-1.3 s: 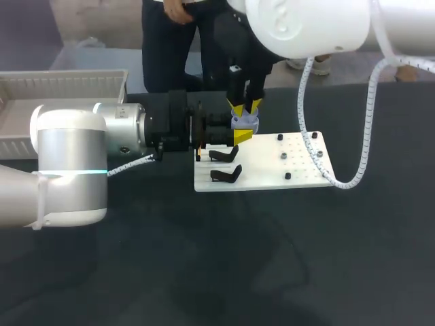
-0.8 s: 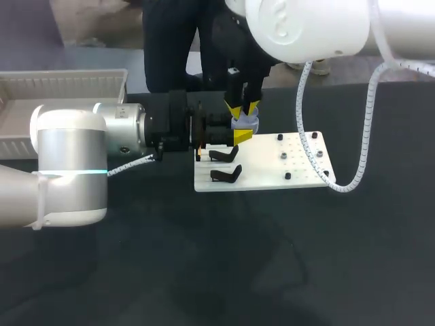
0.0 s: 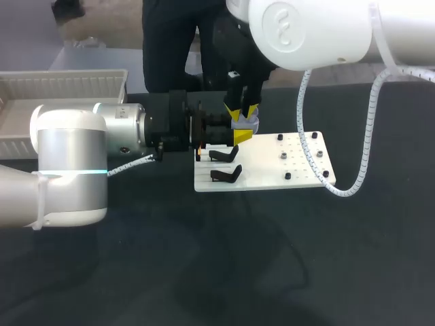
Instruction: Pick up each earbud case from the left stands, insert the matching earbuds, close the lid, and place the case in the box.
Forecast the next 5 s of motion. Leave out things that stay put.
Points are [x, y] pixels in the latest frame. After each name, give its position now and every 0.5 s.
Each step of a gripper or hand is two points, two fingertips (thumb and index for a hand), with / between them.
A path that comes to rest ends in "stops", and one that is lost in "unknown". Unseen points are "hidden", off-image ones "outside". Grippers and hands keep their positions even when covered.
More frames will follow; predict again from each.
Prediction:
hand on the left: outside outside [189, 7]/[189, 16] [189, 9]/[188, 18] [182, 9]/[185, 21] [181, 12]/[182, 22] [181, 13]/[180, 22] [179, 15]/[177, 25] [173, 18]/[164, 35] stops
robot's right gripper: [237, 118]/[245, 116] [239, 118]/[247, 115] [240, 118]/[247, 116] [240, 119]/[247, 116] [240, 121]/[247, 119] [240, 122]/[247, 119] [239, 123]/[246, 120] [239, 123]/[246, 120] [236, 124]/[248, 119] [236, 119]/[248, 115] [238, 131]/[250, 127]

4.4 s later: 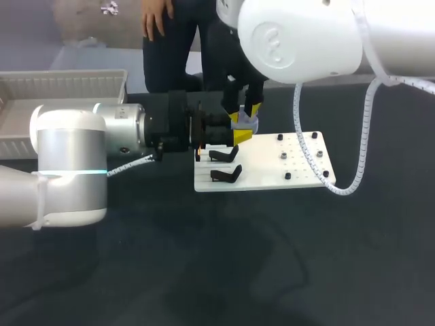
lavender earbud case: [245, 121] [245, 121] [245, 121] [245, 121] [245, 121] [245, 121] [245, 124] [172, 107] [100, 91] [77, 98] [69, 109]
hand on the left: [172, 18]/[164, 36] [172, 18]/[164, 36] [172, 17]/[164, 36] [173, 16]/[163, 35] [174, 14]/[163, 35] [173, 13]/[163, 31] [170, 8]/[164, 25] [168, 10]/[160, 26] [166, 12]/[157, 28] [170, 16]/[163, 31] [175, 19]/[170, 34]
hand on the right: outside outside outside outside outside outside [235, 33]/[237, 42] outside outside outside [267, 7]/[269, 13]
robot's left gripper: [251, 123]/[251, 132] [251, 123]/[251, 132] [251, 123]/[251, 132] [251, 123]/[251, 132] [251, 123]/[251, 132] [251, 123]/[251, 132] [251, 123]/[251, 132] [186, 87]/[188, 97] [104, 84]/[108, 93] [69, 99]/[74, 106] [66, 98]/[77, 111]
robot's right gripper: [237, 119]/[249, 115] [238, 130]/[250, 125] [234, 130]/[246, 125] [227, 111]/[239, 107] [241, 94]/[254, 91] [242, 104]/[256, 101] [245, 91]/[268, 90] [266, 106]/[307, 120] [263, 119]/[304, 135] [258, 125]/[300, 142] [254, 131]/[297, 147]

